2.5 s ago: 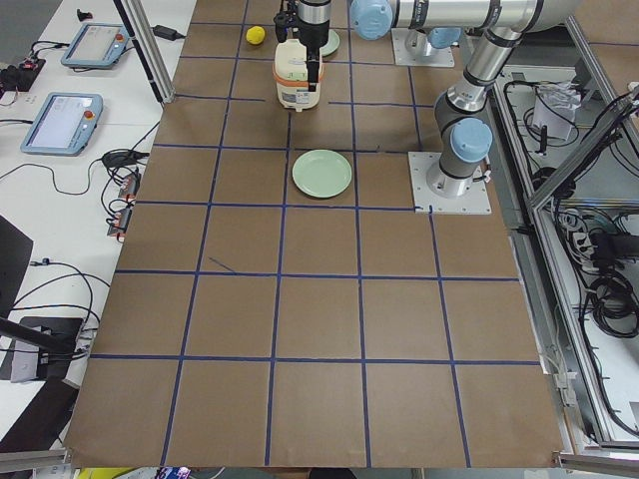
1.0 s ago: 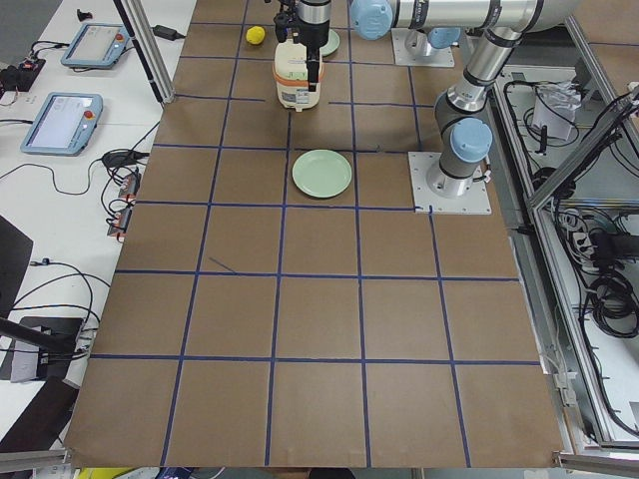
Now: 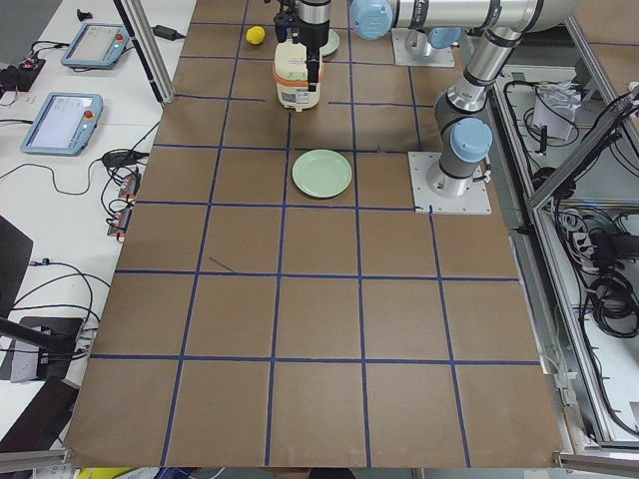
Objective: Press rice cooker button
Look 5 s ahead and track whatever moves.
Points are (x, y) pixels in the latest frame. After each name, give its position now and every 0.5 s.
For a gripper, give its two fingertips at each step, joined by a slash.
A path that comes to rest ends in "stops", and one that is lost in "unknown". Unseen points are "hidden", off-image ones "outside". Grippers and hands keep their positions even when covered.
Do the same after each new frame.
left gripper: (296, 44)/(296, 42) (295, 42)/(295, 40) (295, 39)/(295, 37) (295, 36)/(295, 34) (296, 32)/(296, 30) stops

